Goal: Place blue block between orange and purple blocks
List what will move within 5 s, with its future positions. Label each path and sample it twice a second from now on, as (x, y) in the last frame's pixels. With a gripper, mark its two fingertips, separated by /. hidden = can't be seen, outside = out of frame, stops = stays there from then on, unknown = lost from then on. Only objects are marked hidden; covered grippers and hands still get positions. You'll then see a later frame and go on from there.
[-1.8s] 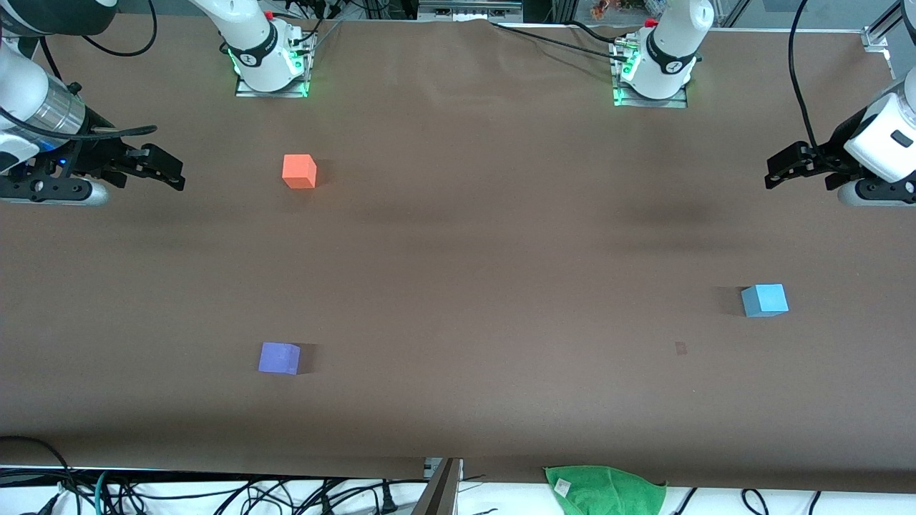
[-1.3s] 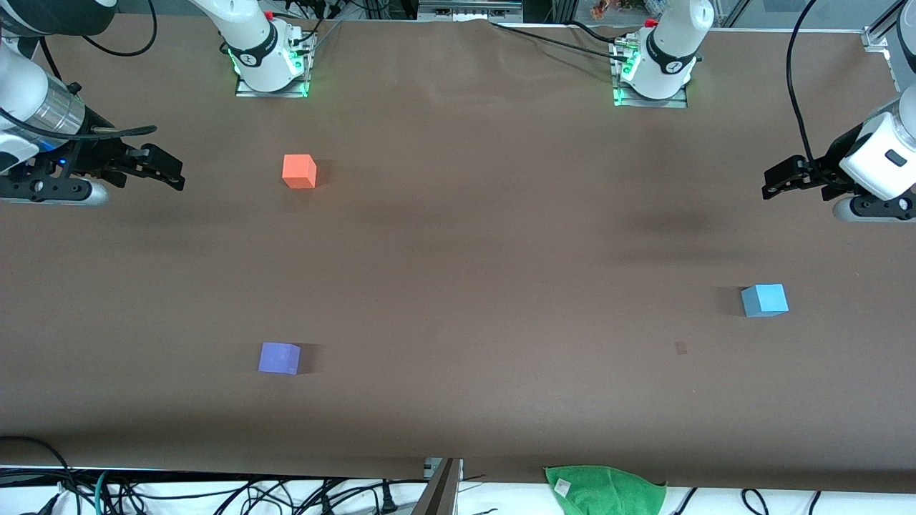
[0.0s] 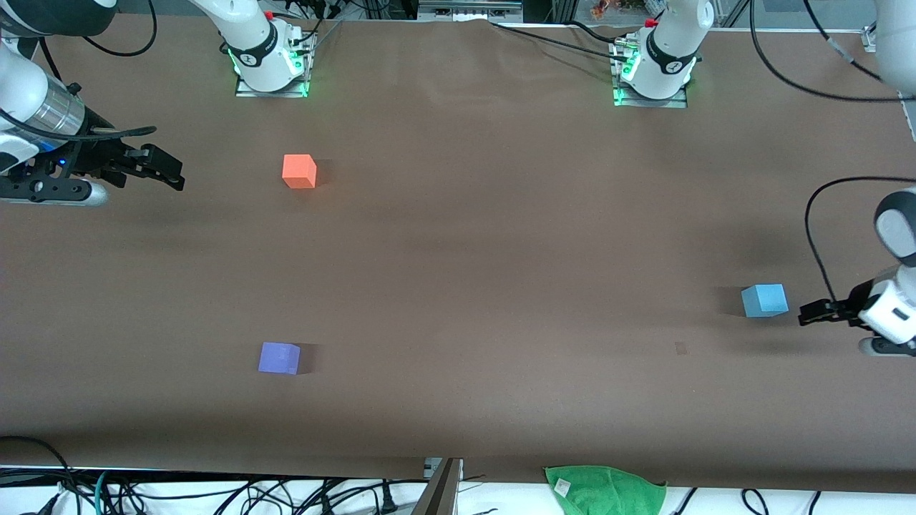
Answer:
light blue block: (764, 300) (764, 300) (764, 300) (764, 300) (758, 298) (704, 280) (598, 263) hidden (474, 253) stops
robot's left gripper: (803, 320)/(848, 320) (768, 311)/(808, 312) (755, 301)/(793, 303) (752, 297)/(776, 298) (757, 296)/(781, 298) (695, 276)/(722, 280) (564, 259)/(589, 261) (470, 248)/(493, 248) (461, 251)/(484, 252) (463, 246)/(502, 247) (597, 193)/(650, 192)
robot's right gripper: (127, 183)/(180, 186) (127, 183)/(180, 186) (127, 183)/(180, 186) (127, 183)/(180, 186) (127, 183)/(180, 186) (119, 190)/(171, 194) (117, 197)/(168, 201) (121, 201)/(173, 205) (125, 204)/(176, 208) (149, 215)/(199, 217) (215, 237)/(260, 235)

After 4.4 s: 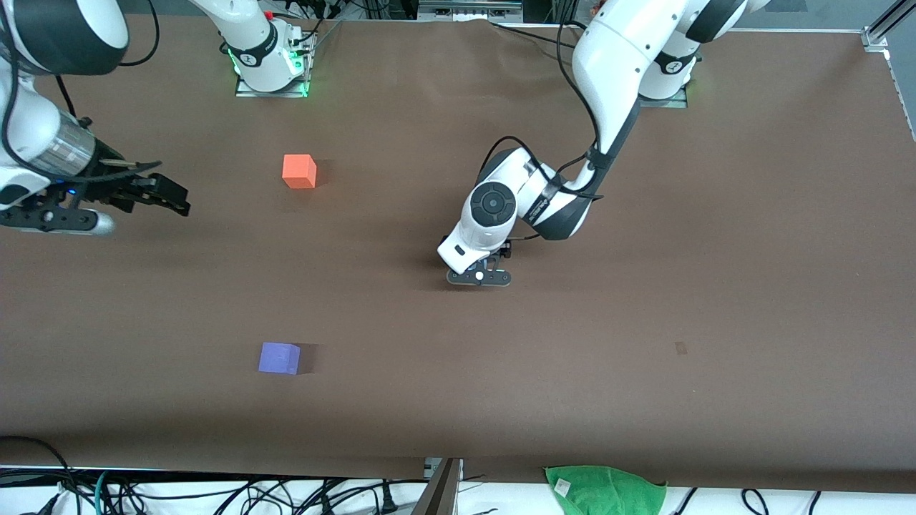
light blue block: (474, 253) (474, 253) (474, 253) (474, 253) hidden hidden hidden hidden (349, 277) (285, 265) (289, 260)
robot's left gripper: (455, 253)/(492, 255) (541, 198)/(590, 196) (723, 201)/(779, 200) (736, 215)/(795, 216) (763, 178)/(821, 175) (758, 168)/(816, 166) stops
robot's right gripper: (136, 208)/(186, 211) (201, 234)/(247, 233) (267, 228)/(313, 224) (387, 226)/(429, 222) (442, 254)/(480, 252) (457, 254)/(494, 252) (453, 263)/(482, 261) (427, 276)/(450, 274) (332, 287)/(357, 283) (267, 273)/(290, 269) (277, 260)/(299, 258)

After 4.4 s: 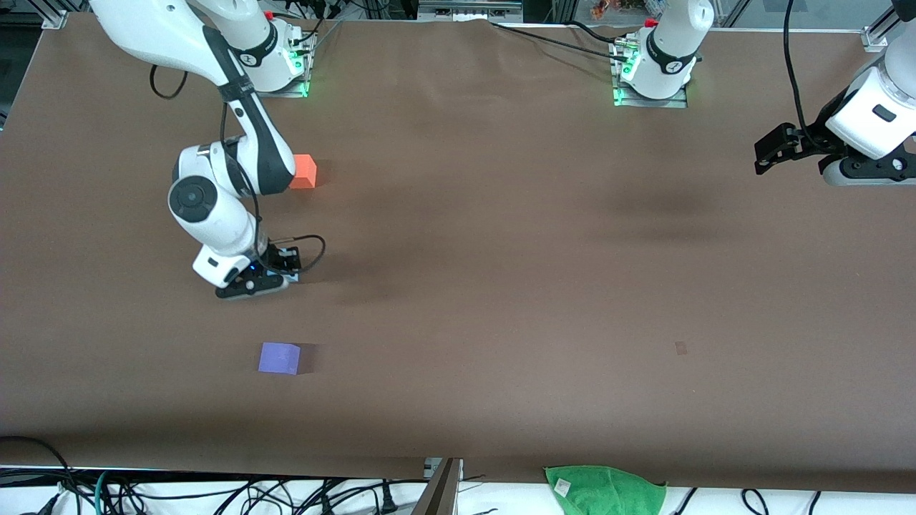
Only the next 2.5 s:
light blue block: (285, 266) (288, 260) (292, 255) stops
robot's right gripper: (269, 278)/(292, 274) (276, 260)/(298, 258) (280, 257)/(302, 256) (271, 258)/(307, 255) (246, 243)/(289, 239) (183, 178)/(235, 175)

